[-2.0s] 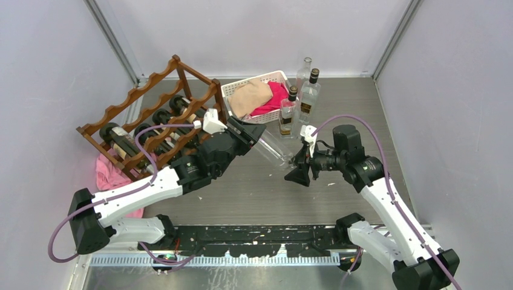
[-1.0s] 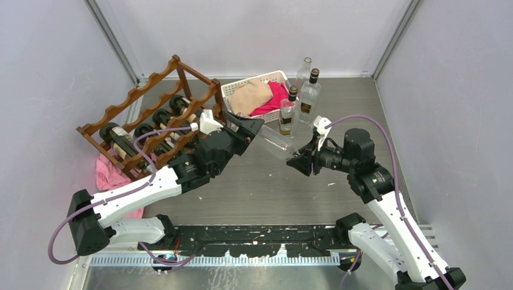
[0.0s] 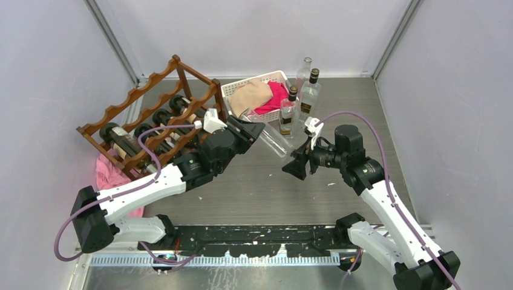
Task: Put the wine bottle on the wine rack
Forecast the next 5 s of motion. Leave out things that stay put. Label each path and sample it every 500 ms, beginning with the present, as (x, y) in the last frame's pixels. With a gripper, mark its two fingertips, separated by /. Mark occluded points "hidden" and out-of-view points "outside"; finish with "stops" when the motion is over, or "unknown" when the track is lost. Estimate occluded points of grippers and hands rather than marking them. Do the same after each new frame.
clear unlabelled glass bottle: (270, 138) (270, 138) (270, 138) (269, 137) (268, 135) (267, 134) (263, 139) stops
robot's left gripper: (254, 132)/(261, 124) (254, 132)/(262, 124) (254, 133)/(261, 124) (251, 132)/(258, 123) (252, 129)/(258, 120) (252, 128)/(258, 119) (243, 138)/(253, 124) (230, 151)/(243, 138) (215, 154)/(231, 142) (199, 144)/(220, 137) (192, 134)/(219, 133)
robot's right gripper: (283, 168)/(292, 154) (280, 160)/(288, 148) (280, 165)/(290, 150) (283, 176)/(291, 162) (282, 165)/(285, 162) (281, 163)/(283, 161) (281, 159)/(283, 158) stops

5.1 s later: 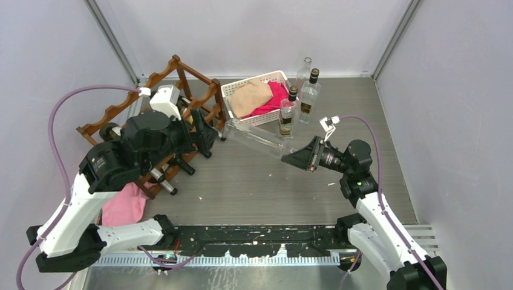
clear unlabelled glass bottle: (260, 139) (251, 145) (243, 151) (214, 157) (198, 154) hidden hidden hidden hidden hidden hidden
robot's left gripper: (190, 132)/(217, 131) (188, 124)/(217, 128) (185, 121)/(215, 124) (178, 125)/(208, 128) (176, 129)/(205, 132) (176, 128)/(204, 131) (175, 125)/(203, 131) (158, 125)/(187, 133) (155, 124)/(185, 134) (151, 126)/(181, 135) (150, 126)/(180, 134)
robot's right gripper: (282, 158)/(283, 157) (278, 159)/(280, 158) (260, 168)/(263, 167) (230, 172)/(234, 169) (216, 166)/(220, 164) (203, 161)/(208, 159) (181, 150)/(186, 148) (164, 145)/(170, 143) (160, 145)/(168, 142) (153, 152)/(168, 145) (161, 157)/(179, 144)

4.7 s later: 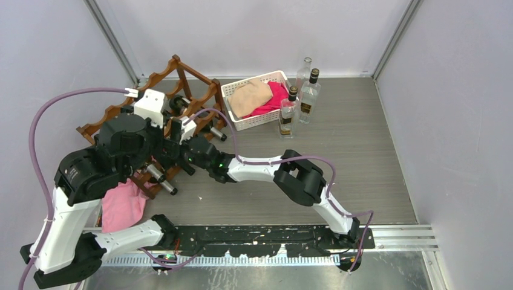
robot's left gripper: (150, 126)/(180, 134) (149, 126)/(179, 131) (154, 94)/(183, 93) (141, 64)/(154, 45) (176, 89)/(192, 74) (231, 130)/(247, 133) (305, 141)/(322, 147) (334, 133)/(343, 137) (355, 122)/(357, 121) (366, 140)/(370, 143) (316, 161)/(322, 169)
robot's right gripper: (155, 155)/(173, 143) (171, 161)/(189, 146) (190, 158)/(204, 137) (240, 142)/(251, 117) (264, 132)/(277, 107) (279, 88)/(301, 80) (283, 65)/(297, 68) (279, 64)/(293, 67) (299, 60)/(318, 63) (341, 109)/(357, 104) (385, 123)/(410, 131)

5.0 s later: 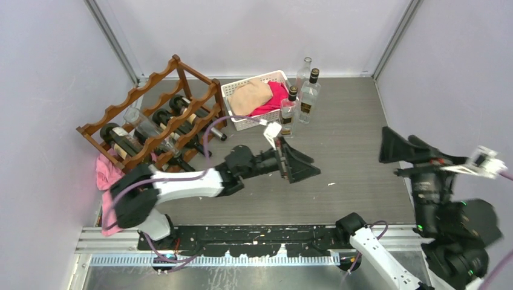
clear bottle with black-gold label: (288, 114) (288, 114) (288, 114) (288, 114) (289, 116) (291, 121) (283, 147) (278, 161) (276, 161) (275, 158) (270, 165)
robot's left gripper: (313, 159)/(320, 168) (240, 128)/(262, 146) (200, 133)/(225, 151) (200, 140)/(223, 158) (209, 149)/(231, 167) (230, 160)/(248, 179) (252, 165)/(263, 188) (252, 160)/(262, 185) (256, 159)/(266, 182) (260, 160)/(267, 178) (255, 164)/(260, 179)
robot's right gripper: (382, 123)/(407, 132) (303, 125)/(329, 121) (279, 89)/(299, 85) (279, 88)/(296, 86) (283, 97)/(298, 95) (295, 101)/(304, 101) (305, 123)/(312, 125) (299, 148)/(304, 150) (297, 143)/(301, 146) (296, 141)/(300, 144) (293, 143)/(297, 146)

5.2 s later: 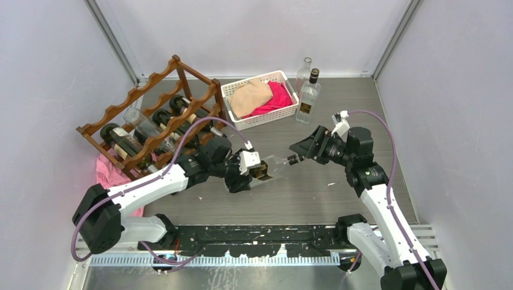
clear bottle with black-gold label: (267, 169) (257, 187) (255, 191) (253, 195) (251, 191) stops
robot's left gripper: (247, 171)/(250, 187) (233, 181)/(233, 198) (229, 189)/(228, 206) (229, 188)/(228, 205) stops
robot's right gripper: (291, 147)/(302, 151) (297, 154)/(312, 151) (294, 166)/(309, 159) (290, 177)/(304, 164) (289, 185)/(302, 169) (289, 181)/(302, 167) (283, 176)/(298, 168) (272, 177)/(281, 175) (267, 187)/(273, 184) (267, 191)/(270, 189) (266, 193)/(269, 191)

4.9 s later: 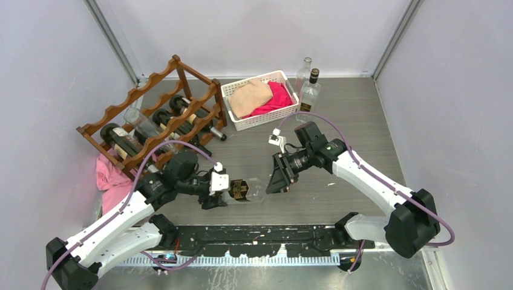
clear bottle with black-gold label: (249, 190) (249, 190) (249, 190) (252, 188) (254, 186) (252, 177) (248, 166) (244, 155) (240, 144) (228, 137) (222, 132)
robot's left gripper: (228, 185)/(228, 202) (228, 185)/(228, 202) (229, 184)/(229, 203) (232, 171)/(234, 196) (231, 167)/(235, 191) (226, 147)/(235, 169) (216, 139)/(230, 160) (210, 131)/(226, 152) (207, 129)/(224, 150) stops
robot's right gripper: (267, 192)/(269, 190) (266, 195)/(268, 193) (267, 195)/(269, 193) (268, 197)/(271, 195) (271, 193)/(275, 191) (275, 189)/(279, 187) (275, 184)/(280, 183) (268, 170)/(272, 169) (257, 150)/(261, 149) (244, 141)/(248, 141) (237, 137)/(241, 137)

